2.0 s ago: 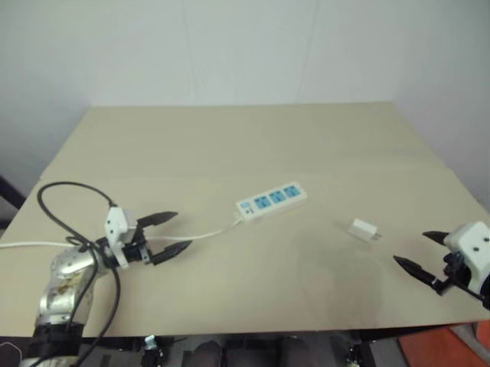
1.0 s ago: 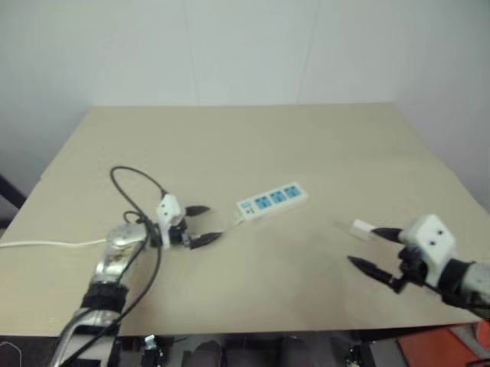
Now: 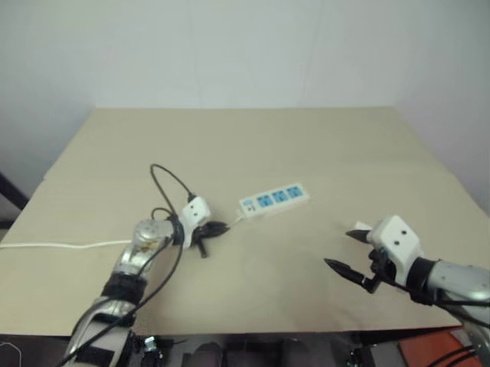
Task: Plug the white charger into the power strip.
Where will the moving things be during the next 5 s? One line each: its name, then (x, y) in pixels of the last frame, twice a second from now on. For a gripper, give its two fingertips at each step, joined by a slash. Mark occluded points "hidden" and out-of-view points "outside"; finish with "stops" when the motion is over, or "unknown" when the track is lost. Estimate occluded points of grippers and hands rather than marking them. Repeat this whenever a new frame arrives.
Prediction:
white power strip with blue sockets: (272, 202) (260, 209) (251, 216) (244, 221) (244, 221) (245, 221) (249, 226) (260, 249) (263, 250) stops
white charger: (364, 230) (364, 230) (364, 230) (364, 230) (364, 230) (364, 230) (364, 230) (364, 230) (364, 230) (364, 230) (352, 210)
left gripper: (228, 225)/(230, 228) (218, 225)/(224, 237) (212, 219)/(222, 240) (209, 212)/(224, 238) (216, 217)/(229, 241) (222, 217)/(234, 242) (223, 221)/(234, 244) (233, 236)/(237, 265) (234, 238)/(241, 267) (234, 238)/(241, 267) (237, 235)/(243, 264)
right gripper: (345, 233)/(323, 258) (344, 236)/(323, 261) (343, 238)/(322, 262) (344, 240)/(323, 265) (347, 239)/(325, 263) (349, 238)/(326, 261) (349, 229)/(330, 253) (346, 203)/(340, 226) (357, 214)/(345, 234) (355, 219)/(346, 231) (341, 200)/(334, 211)

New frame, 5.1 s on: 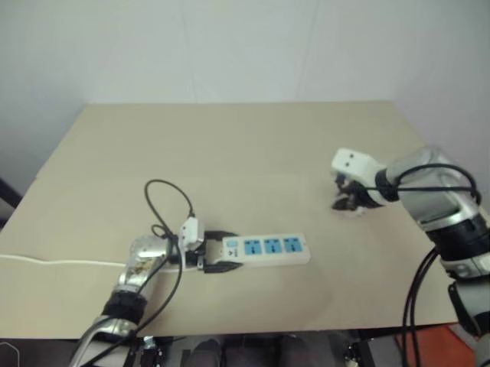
white power strip with blue sockets: (266, 249) (271, 254) (272, 256) (272, 258) stops
white charger: (349, 206) (277, 211) (264, 222) (257, 230) (258, 234) (258, 239) (260, 243) (260, 245) stops
left gripper: (238, 235)/(243, 264) (244, 238)/(247, 267) (245, 240)/(248, 269) (244, 242)/(247, 271) (244, 242)/(247, 271) (244, 243)/(248, 272) (245, 243)/(249, 273) (245, 244)/(249, 273) (244, 244)/(248, 274) (244, 244)/(248, 273) (247, 241)/(249, 275)
right gripper: (338, 196)/(332, 207) (271, 195)/(265, 203) (257, 207)/(253, 218) (249, 217)/(246, 229) (249, 221)/(247, 233) (249, 226)/(247, 239) (251, 229)/(249, 242) (252, 231)/(250, 244) (251, 233)/(249, 246) (250, 232)/(249, 252) (255, 229)/(252, 261)

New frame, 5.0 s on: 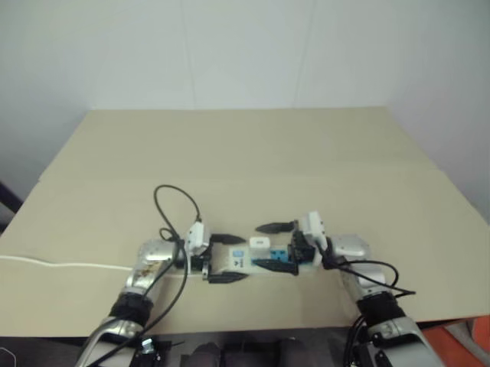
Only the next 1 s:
left gripper: (247, 241)/(249, 275) (216, 240)/(218, 275) (186, 241)/(187, 277)
right gripper: (255, 229)/(252, 261) (304, 232)/(302, 266) (351, 235)/(347, 271)

